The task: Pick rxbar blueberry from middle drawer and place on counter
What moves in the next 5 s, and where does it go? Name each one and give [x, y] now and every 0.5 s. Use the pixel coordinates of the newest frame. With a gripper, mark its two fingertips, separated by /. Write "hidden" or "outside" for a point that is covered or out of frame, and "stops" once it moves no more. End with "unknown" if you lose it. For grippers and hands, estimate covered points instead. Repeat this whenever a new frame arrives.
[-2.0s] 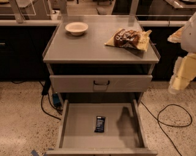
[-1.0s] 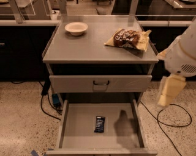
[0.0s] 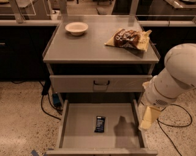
robot gripper with yellow fingers: [142, 130]/[143, 84] [140, 129]/[141, 85] [132, 126]/[135, 87] [126, 128]/[129, 92] [121, 131]/[124, 97] [114, 135]/[117, 101] [107, 138]/[111, 106] [102, 139]/[106, 108] [98, 139]/[103, 110] [95, 140]/[100, 112] [96, 141]/[100, 113]

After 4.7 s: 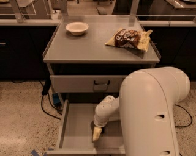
robot gripper with yellow fingers: [95, 141]/[99, 112] [96, 141]/[100, 113] [96, 141]/[99, 114] [96, 140]/[99, 114] [96, 139]/[99, 115] [96, 138]/[99, 115] [96, 138]/[99, 115] [96, 137]/[99, 116] [97, 135]/[100, 119] [98, 132]/[100, 121] [100, 131]/[101, 124]

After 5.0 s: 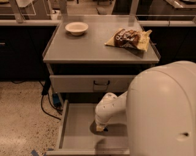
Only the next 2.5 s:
dark blue rxbar snack bar: [103, 124] [104, 125] [106, 126] stops
robot gripper with yellow fingers: [100, 131]/[101, 124] [101, 129]/[102, 123] [102, 127]/[103, 122] [103, 126]/[104, 122] [104, 128]/[105, 124] [104, 130]/[106, 125]

